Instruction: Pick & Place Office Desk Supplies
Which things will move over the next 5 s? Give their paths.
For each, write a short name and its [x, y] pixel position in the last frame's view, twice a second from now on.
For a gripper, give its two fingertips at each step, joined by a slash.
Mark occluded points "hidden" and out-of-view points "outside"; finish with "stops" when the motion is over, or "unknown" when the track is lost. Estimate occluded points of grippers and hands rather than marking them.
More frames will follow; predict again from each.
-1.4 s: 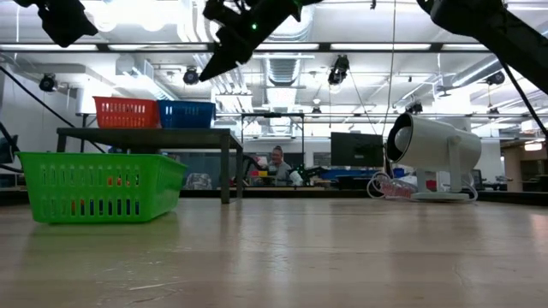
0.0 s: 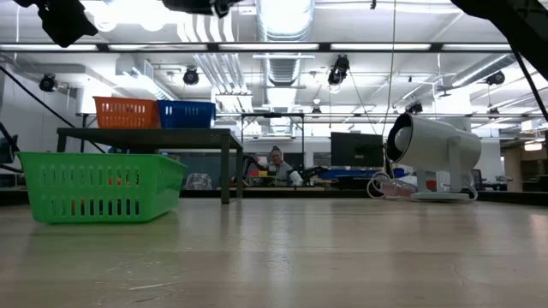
green plastic basket: [103, 187] [103, 187] [103, 187] [103, 187] [103, 187] [104, 186] [110, 183] [111, 187] [145, 185] [178, 184] [172, 161]
robot's right gripper: [167, 2]/[170, 6] [199, 38]/[202, 41] [230, 71]/[239, 81] [187, 110]/[203, 121] [173, 139]/[193, 147] [169, 163]/[190, 171] [169, 176]/[190, 184] [169, 171]/[181, 176] [178, 175]/[180, 176] [208, 166]/[209, 166] [221, 156]/[222, 156]

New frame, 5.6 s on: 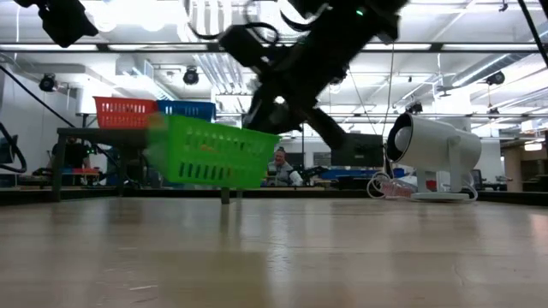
green plastic basket: [212, 151] [249, 133] [273, 111] [278, 98] [271, 109] [255, 115] [240, 118] [228, 117] [220, 112] stops
red plastic basket: [127, 114] [127, 114] [127, 114] [127, 114] [127, 114] [127, 114] [124, 114] [112, 113] [104, 113] stops
blue plastic basket: [186, 115] [186, 115] [186, 115] [186, 115] [186, 115] [186, 115] [183, 115] [172, 115] [164, 115] stops
robot's right gripper: [235, 145]/[236, 145] [288, 138]/[288, 139] [294, 122]/[295, 123] [298, 103]/[299, 104] [290, 113]/[290, 113] [274, 118]/[274, 118] [259, 123]/[259, 123] [248, 120]/[249, 120] [241, 119]/[241, 119] [241, 119]/[241, 119] [241, 117]/[246, 120]

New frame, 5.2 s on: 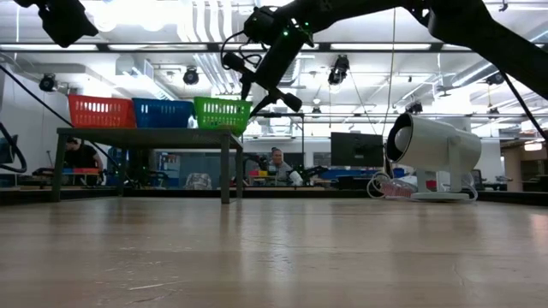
green plastic basket: [223, 115] [223, 115] [223, 115] [223, 115] [223, 115] [223, 115] [223, 115] [221, 115] [213, 115] stops
red plastic basket: [103, 113] [103, 113] [103, 113] [103, 113] [103, 113] [103, 113] [103, 113] [103, 113] [96, 112] [91, 112] [91, 112]
blue plastic basket: [163, 115] [163, 115] [163, 115] [163, 115] [163, 115] [163, 115] [163, 115] [163, 115] [156, 115] [152, 115] [152, 115]
robot's right gripper: [239, 114]/[247, 119] [250, 94]/[257, 98] [232, 74]/[237, 78] [239, 62]/[242, 66] [275, 84]/[275, 85] [269, 107]/[266, 109] [264, 114]/[262, 115] [255, 114]/[253, 115] [238, 110]/[238, 111] [235, 113]/[234, 114] [241, 111]/[240, 112]

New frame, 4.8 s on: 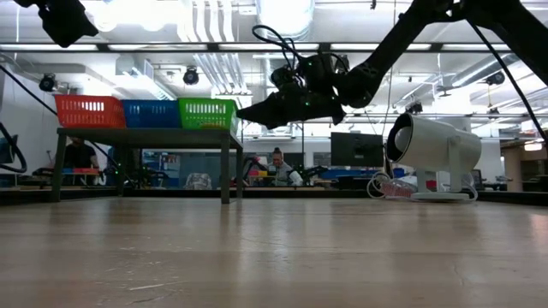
robot's left gripper: [97, 34]/[84, 13] [97, 34]/[84, 13] [97, 34]/[84, 13] [97, 34]/[84, 13] [97, 34]/[84, 13] [97, 34]/[84, 13] [97, 34]/[84, 13] [92, 43]/[77, 25] outside [135, 47]/[116, 27] [110, 34]/[83, 14]
robot's right gripper: [236, 114]/[236, 115] [251, 101]/[251, 102] [272, 79]/[272, 80] [314, 70]/[314, 72] [376, 71]/[376, 73] [406, 78]/[405, 80] [425, 56]/[423, 60] [425, 50]/[423, 53] [425, 48]/[424, 51] [424, 55]/[423, 58] [424, 55]/[423, 58]

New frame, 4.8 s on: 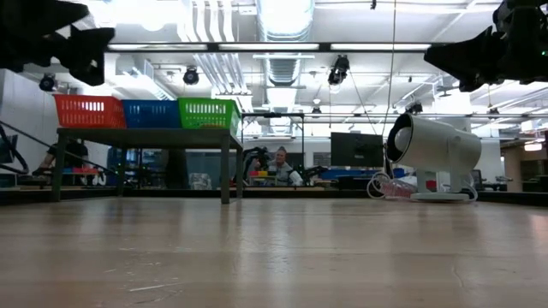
robot's left gripper: [115, 31]/[91, 11] [104, 33]/[73, 13] [104, 51]/[74, 34] stops

